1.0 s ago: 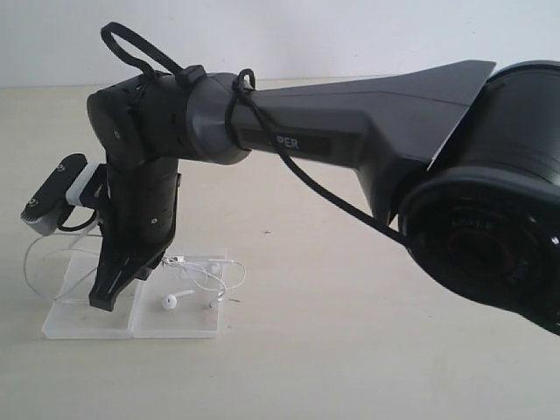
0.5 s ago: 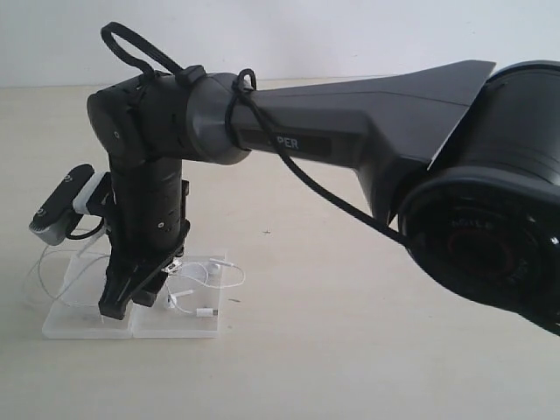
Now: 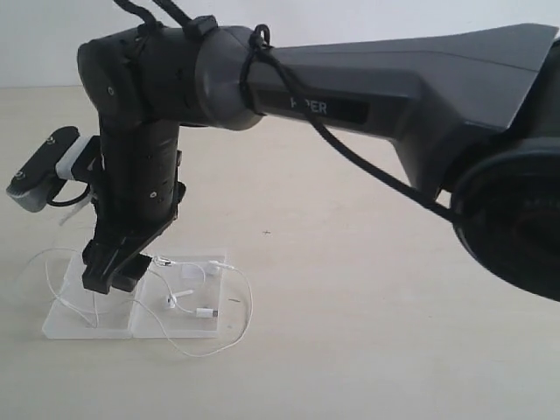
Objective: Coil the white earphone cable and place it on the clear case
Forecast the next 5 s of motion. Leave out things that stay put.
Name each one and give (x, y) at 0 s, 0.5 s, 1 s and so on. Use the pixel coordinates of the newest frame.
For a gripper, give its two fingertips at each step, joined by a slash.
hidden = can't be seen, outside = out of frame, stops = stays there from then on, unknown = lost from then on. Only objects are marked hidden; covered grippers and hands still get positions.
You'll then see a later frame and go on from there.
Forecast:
white earphone cable: (146, 297) (144, 294) (141, 292) (139, 290) stops
black robot gripper: (95, 289)/(124, 288) (116, 271)/(139, 244) (136, 253)/(155, 200) (157, 234)/(170, 156) (213, 265)/(211, 171) (258, 289)/(243, 184) (258, 289)/(243, 184) (262, 289)/(245, 182) (284, 288)/(255, 173) (306, 287)/(264, 165) (314, 269)/(262, 134)

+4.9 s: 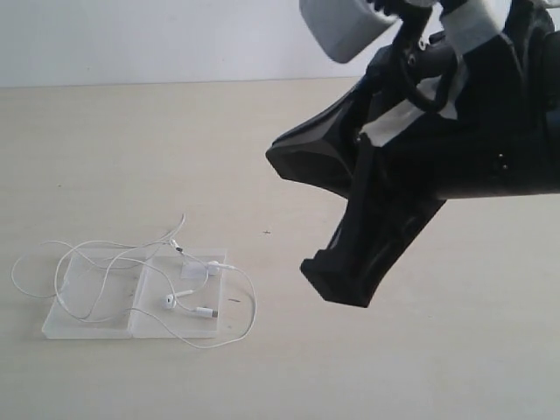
black robot gripper: (322, 288)/(270, 156) (304, 196)/(261, 59) (364, 123)/(351, 24) outside outside outside outside outside outside outside outside

